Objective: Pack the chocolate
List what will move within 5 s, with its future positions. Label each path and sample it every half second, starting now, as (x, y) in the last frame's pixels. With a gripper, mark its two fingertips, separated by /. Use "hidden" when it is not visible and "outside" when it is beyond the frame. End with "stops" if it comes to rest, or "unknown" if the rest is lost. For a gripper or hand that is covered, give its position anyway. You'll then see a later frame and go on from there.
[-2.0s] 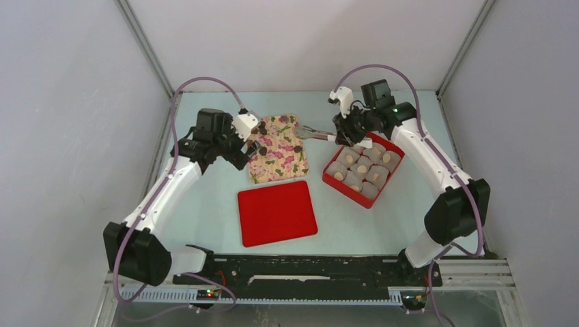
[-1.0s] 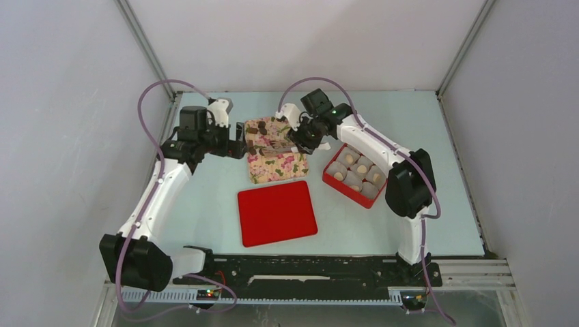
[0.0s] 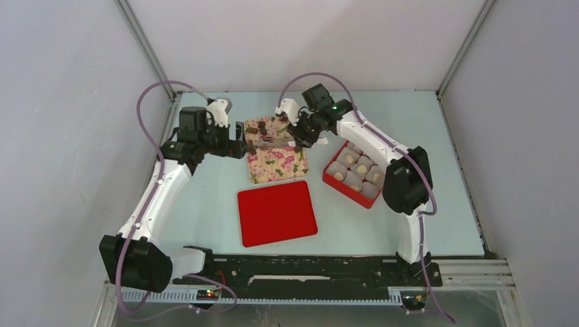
metal tongs with white handles: (287, 144) (356, 141) (391, 178) (395, 181) (399, 177) (400, 167) (407, 146) (440, 145) (443, 163) (434, 171) (431, 178)
round dark chocolate: (252, 148) (323, 137) (358, 182) (365, 187) stops
robot's left gripper: (225, 142)/(248, 147) (226, 144)/(249, 149) (227, 146)/(250, 151) (228, 146)/(251, 152) (229, 147)/(251, 152) (230, 147)/(252, 152) (230, 142)/(252, 148) (236, 140)/(258, 146) (237, 143)/(259, 149) stops
robot's right gripper: (299, 144)/(301, 138) (362, 144)/(366, 138) (396, 182)/(400, 176) (402, 184)/(406, 178) (402, 181)/(406, 174) (404, 172)/(408, 166) (408, 151)/(413, 147) (443, 150)/(451, 150) (443, 164)/(451, 166) (430, 179)/(444, 182) (429, 174)/(445, 177)

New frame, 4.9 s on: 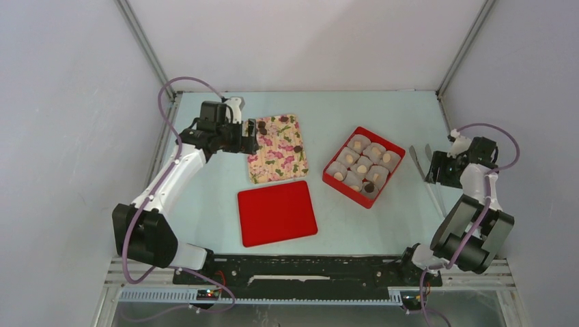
round dark chocolate: (369, 187) (369, 187) (369, 187) (369, 187) (369, 187) (364, 184) (358, 183) (356, 185) (363, 193) (359, 200) (359, 200)
floral tray: (276, 149) (275, 149) (274, 149) (262, 150) (245, 152) stops
red box with paper cups: (364, 167) (364, 167) (364, 167) (364, 167) (364, 167) (357, 164) (349, 163) (344, 167) (346, 179) stops
flat red lid: (277, 213) (277, 213) (277, 213) (277, 213) (277, 214) (277, 214) (276, 216) (273, 218) (271, 221) stops
robot's left gripper: (234, 144)/(257, 147) (242, 159)/(256, 159) (246, 170)/(255, 170) (228, 168)/(233, 167) (191, 160)/(205, 157) (249, 156)/(260, 164) (247, 163)/(259, 172) (246, 162)/(259, 171) (246, 162)/(258, 171) (247, 167)/(258, 176) (249, 185)/(256, 195)
robot's right gripper: (427, 179)/(443, 182) (428, 160)/(445, 162) (419, 159)/(435, 161) (412, 161)/(427, 161) (400, 166)/(415, 165) (376, 170)/(389, 167) (376, 161)/(390, 160) (372, 166)/(377, 166) (372, 172)/(373, 172) (371, 174)/(371, 174) (367, 170)/(374, 171)

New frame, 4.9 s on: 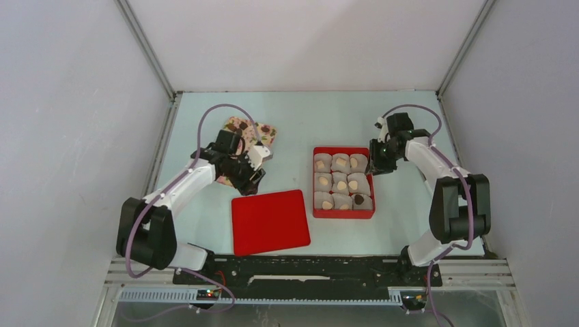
flat red lid: (270, 222) (270, 222) (270, 222) (272, 222) (273, 209) (277, 190) (283, 174) (298, 152) (319, 141) (339, 158) (328, 172)
robot's left gripper: (249, 181)/(256, 192) (257, 191)/(259, 196) (262, 193)/(263, 196) (262, 198)/(262, 198) (253, 184)/(253, 184) (258, 169)/(258, 169) (262, 155)/(262, 155) (261, 143)/(266, 149) (250, 143)/(260, 152) (255, 155)/(265, 161) (257, 166)/(267, 171)
robot's right gripper: (367, 172)/(372, 173) (380, 162)/(388, 163) (380, 160)/(387, 161) (379, 159)/(387, 160) (351, 156)/(362, 151) (314, 167)/(320, 157) (305, 161)/(307, 158) (314, 148)/(315, 147) (343, 131)/(344, 129) (360, 162)/(360, 160) (357, 214)/(355, 204)

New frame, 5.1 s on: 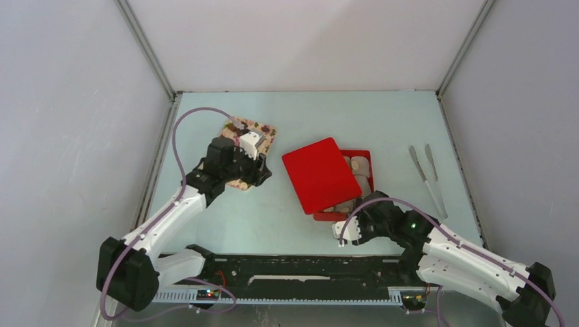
flat red lid: (321, 175) (320, 176) (320, 176) (333, 176) (343, 179) (344, 179) (344, 179) (344, 180) (347, 185) stops
robot's left gripper: (261, 167)/(271, 173) (273, 168)/(287, 170) (281, 179)/(294, 178) (299, 174)/(311, 176) (310, 178)/(322, 184) (289, 161)/(305, 169) (299, 146)/(311, 146) (314, 163)/(320, 164) (317, 169)/(322, 170) (313, 173)/(319, 175) (313, 173)/(319, 175)
robot's right gripper: (360, 226)/(357, 214) (376, 217)/(378, 199) (386, 168)/(400, 168) (365, 178)/(377, 184) (369, 183)/(380, 187) (378, 179)/(389, 186) (376, 177)/(389, 184) (373, 186)/(383, 191) stops

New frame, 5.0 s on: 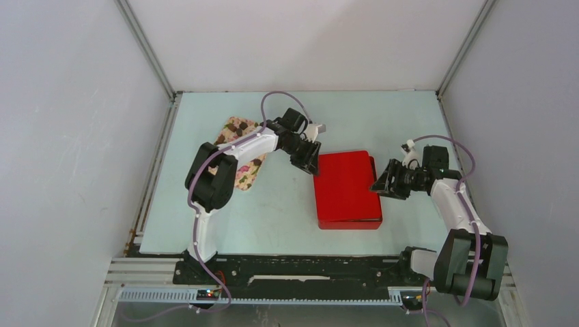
flat red lid: (346, 185) (346, 185) (346, 186) (348, 187) (351, 189) (354, 190) stops
robot's left gripper: (313, 173)/(319, 176) (313, 173)/(319, 176) (312, 175)/(318, 178) (309, 181)/(315, 184) (313, 182)/(319, 184) (321, 185)/(326, 188) (326, 184)/(332, 187) (317, 167)/(327, 173) (315, 162)/(327, 168) stops
robot's right gripper: (370, 189)/(378, 193) (366, 189)/(377, 193) (362, 190)/(375, 193) (361, 189)/(373, 193) (369, 185)/(373, 187) (379, 188)/(382, 190) (379, 188)/(387, 192) (382, 186)/(393, 192) (382, 183)/(389, 187) (378, 185)/(380, 186) (376, 181)/(377, 182)

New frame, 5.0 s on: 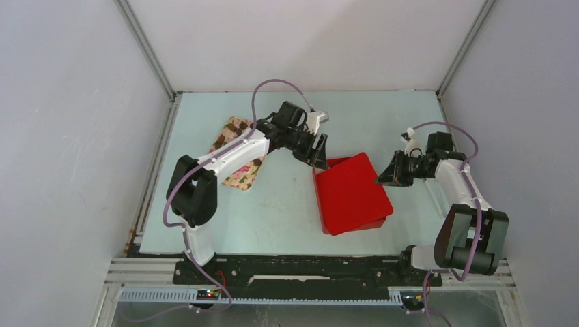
robot's left gripper: (317, 162)/(328, 168) (316, 163)/(327, 169) (317, 164)/(329, 170) (317, 169)/(331, 176) (310, 173)/(324, 180) (311, 175)/(324, 181) (323, 160)/(336, 167) (324, 168)/(336, 174) (325, 169)/(335, 173) (321, 166)/(332, 171) (299, 140)/(313, 147)
robot's right gripper: (376, 181)/(377, 182) (386, 178)/(387, 179) (392, 184)/(397, 186) (387, 188)/(393, 188) (378, 188)/(384, 188) (381, 187)/(384, 188) (381, 187)/(384, 187) (381, 187)/(384, 188) (375, 188)/(380, 187) (373, 188)/(380, 188) (378, 184)/(388, 183)

